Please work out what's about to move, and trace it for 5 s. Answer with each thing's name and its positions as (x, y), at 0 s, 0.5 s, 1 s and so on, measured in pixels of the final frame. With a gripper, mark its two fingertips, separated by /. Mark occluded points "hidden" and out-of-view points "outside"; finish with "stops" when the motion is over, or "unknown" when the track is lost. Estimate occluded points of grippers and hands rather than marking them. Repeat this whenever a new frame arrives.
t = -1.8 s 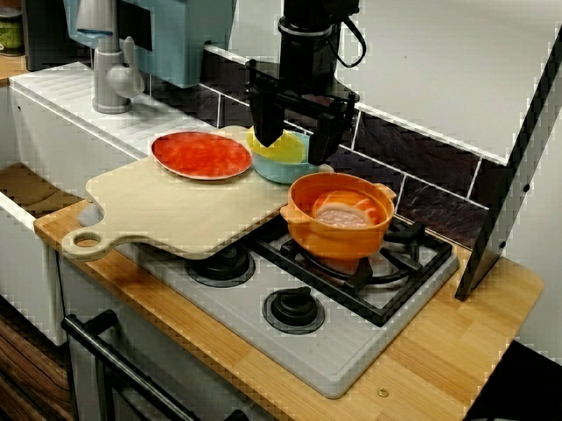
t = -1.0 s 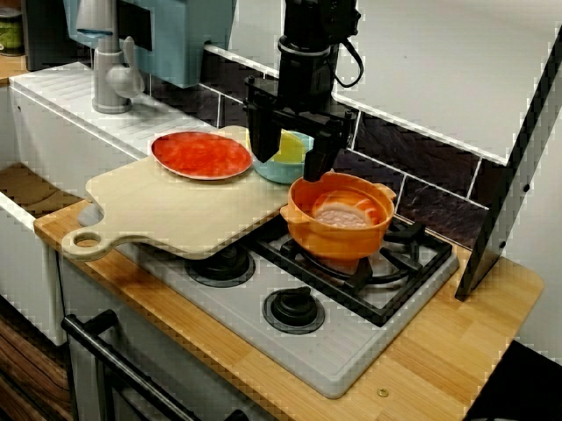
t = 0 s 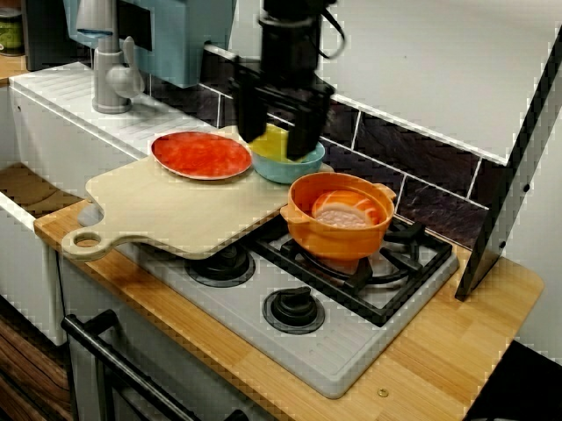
yellow corn cob: (276, 143) (276, 143) (276, 143) (276, 143) (276, 143) (277, 144) (278, 145) (278, 145) (278, 146) (278, 143) (281, 126)
black robot gripper: (249, 141)/(296, 160) (234, 138)/(278, 157) (238, 118)/(277, 139) (240, 110)/(275, 133) (247, 118)/(284, 137) (254, 126)/(292, 145) (254, 132)/(292, 152) (255, 134)/(284, 152) (256, 136)/(280, 153) (254, 133)/(279, 150) (256, 115)/(282, 131)

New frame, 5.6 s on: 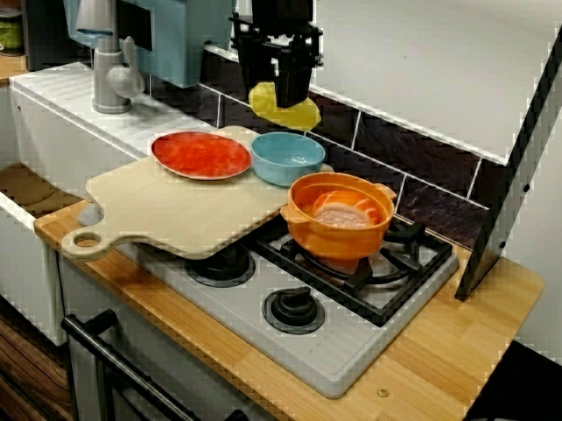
yellow corn cob: (284, 106) (246, 103) (211, 95) (193, 84) (186, 93) (185, 114) (184, 135) (184, 152) stops
black robot gripper: (257, 94)/(286, 107) (218, 91)/(247, 104) (182, 83)/(211, 96) (165, 75)/(193, 87) (161, 84)/(190, 97) (163, 99)/(196, 115) (164, 115)/(202, 134) (172, 129)/(213, 149) (206, 135)/(247, 155) (240, 141)/(281, 160) (258, 142)/(298, 160)

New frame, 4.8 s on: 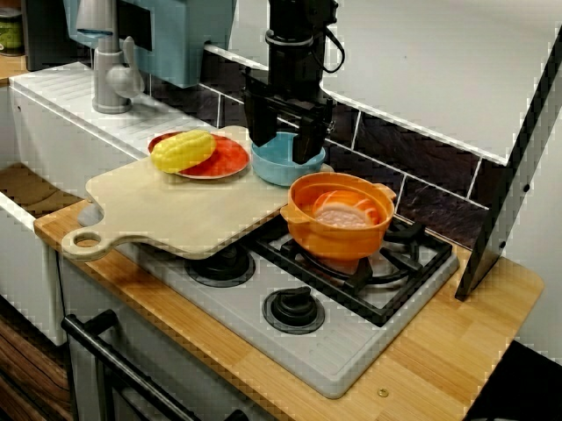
light blue bowl: (287, 158) (287, 158) (287, 158) (287, 158) (287, 158) (287, 158) (287, 158) (285, 155) (283, 151) (279, 150) (274, 150)
black robot gripper: (261, 145)/(301, 163) (254, 141)/(293, 158) (242, 137)/(282, 153) (238, 135)/(278, 152) (234, 132)/(275, 150) (238, 138)/(269, 152) (247, 149)/(263, 156) (245, 146)/(259, 152) (244, 143)/(256, 147) (240, 140)/(251, 145) (233, 140)/(245, 145)

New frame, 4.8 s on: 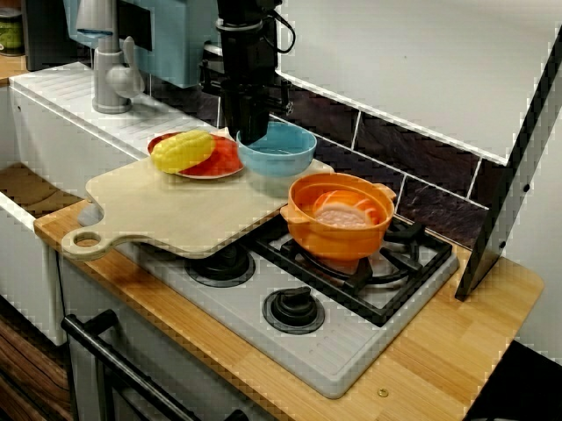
light blue bowl: (276, 149) (268, 153) (252, 161) (236, 169) (218, 175) (198, 179) (191, 183) (188, 187) (184, 191) stops
red plate: (198, 155) (198, 155) (198, 155) (198, 155) (198, 155) (198, 155) (200, 156) (203, 156) (205, 156) (208, 159) (209, 160)
black robot gripper: (236, 139)/(248, 145) (227, 142)/(239, 147) (212, 148)/(224, 154) (196, 154)/(209, 161) (179, 159)/(191, 166) (160, 162)/(172, 169) (154, 162)/(168, 171) (151, 162)/(169, 173) (148, 161)/(170, 175) (167, 148)/(201, 168) (203, 129)/(241, 147)

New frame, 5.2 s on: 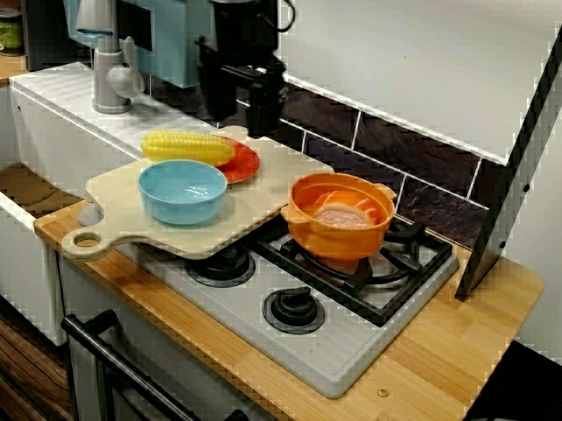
orange pot with toy meat: (339, 216) (339, 216) (339, 216) (339, 216) (339, 216) (339, 216) (337, 214) (331, 210) (326, 205) (320, 201) (317, 192)
black robot gripper: (220, 120)/(257, 138) (256, 128)/(295, 147) (275, 145)/(314, 166) (274, 156)/(314, 178) (274, 162)/(312, 184) (272, 169)/(310, 191) (274, 177)/(305, 195) (283, 182)/(298, 190) (280, 179)/(292, 186) (274, 175)/(286, 182) (270, 167)/(282, 173)

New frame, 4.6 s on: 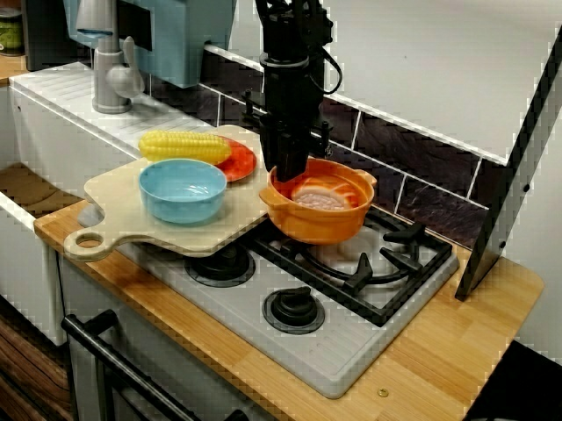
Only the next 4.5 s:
orange pot with toy meat: (319, 200) (317, 190) (317, 169) (311, 160) (305, 150) (297, 139) (289, 127) (281, 115) (298, 120) (310, 121)
black robot gripper: (273, 175)/(284, 181) (269, 165)/(282, 171) (269, 146)/(281, 151) (262, 137)/(274, 142) (256, 129)/(268, 134) (248, 118)/(261, 124) (241, 107)/(253, 112) (233, 96)/(245, 101) (250, 100)/(262, 105) (261, 102)/(273, 107)

